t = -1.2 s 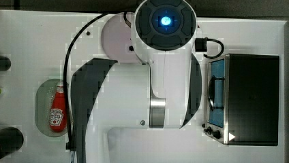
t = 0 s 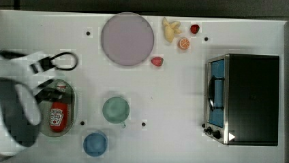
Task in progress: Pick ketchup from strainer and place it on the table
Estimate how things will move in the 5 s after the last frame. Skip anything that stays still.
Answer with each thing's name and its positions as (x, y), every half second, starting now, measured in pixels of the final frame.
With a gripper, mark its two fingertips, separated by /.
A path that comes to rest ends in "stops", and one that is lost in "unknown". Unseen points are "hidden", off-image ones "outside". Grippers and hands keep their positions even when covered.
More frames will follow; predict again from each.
red ketchup bottle: (59, 109) (59, 109) (59, 109) (59, 109) (59, 109) (58, 109) (50, 103) (36, 87) (47, 75) hidden hidden
gripper: (67, 98)/(38, 91) (35, 117)/(8, 117) (48, 118)/(25, 117) (65, 120)/(45, 119) (68, 116)/(49, 113) (64, 116)/(51, 115) (62, 118)/(47, 116) (35, 99)/(17, 96) (83, 70)/(65, 66) (164, 65)/(149, 57) (189, 88)/(176, 80)

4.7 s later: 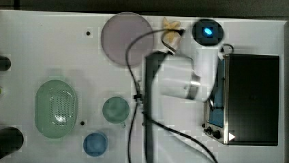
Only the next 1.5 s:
gripper: (186, 74)/(172, 66) (180, 94)/(168, 87) (160, 97)/(143, 91) (164, 81)/(145, 74)

